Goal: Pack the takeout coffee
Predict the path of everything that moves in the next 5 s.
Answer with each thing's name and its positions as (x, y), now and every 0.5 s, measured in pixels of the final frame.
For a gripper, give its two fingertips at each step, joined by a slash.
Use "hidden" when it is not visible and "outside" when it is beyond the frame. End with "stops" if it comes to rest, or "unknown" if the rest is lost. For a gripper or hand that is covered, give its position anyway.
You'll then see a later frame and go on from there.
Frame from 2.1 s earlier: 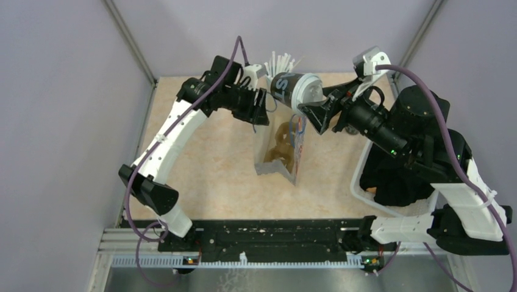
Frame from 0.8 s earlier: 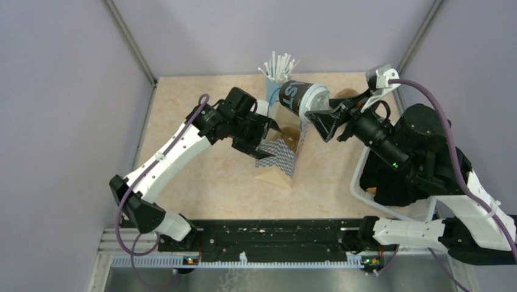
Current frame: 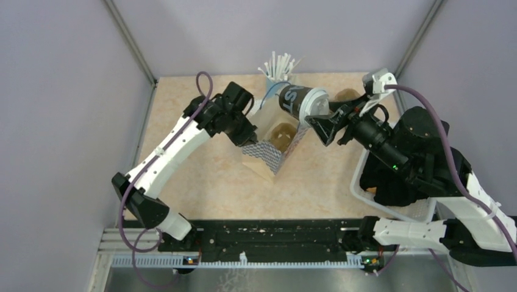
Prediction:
checkered paper bag: (273, 137) (276, 145) (275, 161) (275, 162) (276, 163) (276, 162) (273, 157) stops
black coffee cup with white lid: (304, 103) (287, 128) (276, 152) hidden hidden hidden hidden hidden hidden hidden hidden
brown cardboard cup carrier: (277, 143) (269, 144) (268, 152) (267, 154) (267, 156) (266, 155) (264, 151) (262, 150) stops
robot's left gripper: (255, 141)/(256, 140) (242, 139)/(242, 139) (243, 137)/(243, 137) (242, 142)/(242, 142) (241, 145)/(241, 145) (238, 147)/(238, 147) (235, 145)/(235, 145) (235, 146)/(235, 146) (234, 148)/(234, 148) stops
robot's right gripper: (308, 115)/(325, 104) (287, 141)/(299, 125) (284, 159)/(292, 141) (275, 169)/(282, 152) (273, 173)/(278, 155) (273, 173)/(277, 156) (282, 168)/(288, 152) (281, 166)/(288, 150) (280, 163)/(287, 148) (280, 160)/(287, 146) (280, 157)/(287, 143)

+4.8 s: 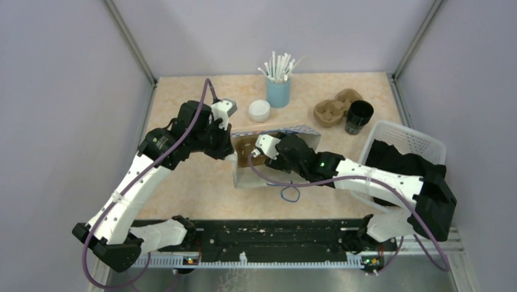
checkered paper bag: (275, 156) (274, 155) (272, 154) (262, 152) (254, 151) stops
brown cardboard cup carrier: (260, 152) (259, 152) (259, 157) (256, 161) (254, 163) (252, 163) stops
robot's left gripper: (234, 150)/(234, 150) (233, 151)/(233, 151) (237, 157)/(237, 157) (238, 161)/(238, 161) (235, 162)/(235, 162) (230, 161)/(230, 161) (229, 161)/(229, 161) (231, 161)/(231, 161) (231, 162)/(231, 162) (229, 161)/(229, 160) (218, 158)/(228, 156)
robot's right gripper: (280, 157)/(287, 143) (278, 157)/(284, 144) (274, 160)/(279, 146) (265, 164)/(270, 150) (259, 164)/(262, 150) (256, 165)/(259, 150) (256, 167)/(260, 147) (257, 170)/(264, 148) (257, 170)/(263, 147) (249, 152)/(262, 128) (260, 115)/(282, 94)

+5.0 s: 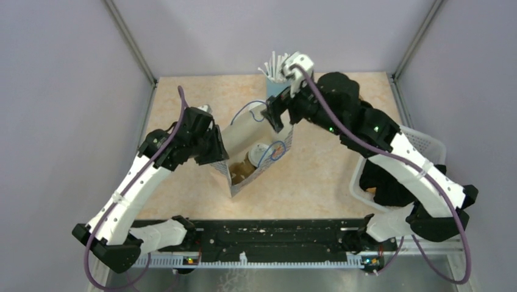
white wrapped straw: (288, 73) (288, 73) (288, 72) (287, 70) (287, 66) (293, 59) (277, 77) (255, 124) (251, 148) stops
robot's left gripper: (218, 158)/(228, 156) (206, 147)/(228, 143) (195, 135)/(220, 133) (194, 130)/(220, 128) (194, 128)/(220, 127) (194, 126)/(220, 125) (196, 126)/(220, 127) (193, 133)/(215, 133) (189, 134)/(209, 133) (166, 110)/(186, 115) (154, 99)/(174, 106)
robot's right gripper: (262, 110)/(285, 90) (298, 58)/(322, 57) (292, 63)/(308, 63) (295, 57)/(297, 57) (298, 38)/(298, 38) (293, 35)/(293, 35) (302, 45)/(302, 45) (243, 109)/(243, 109) (265, 97)/(290, 90) (386, 76)/(414, 74) (388, 76)/(417, 79)

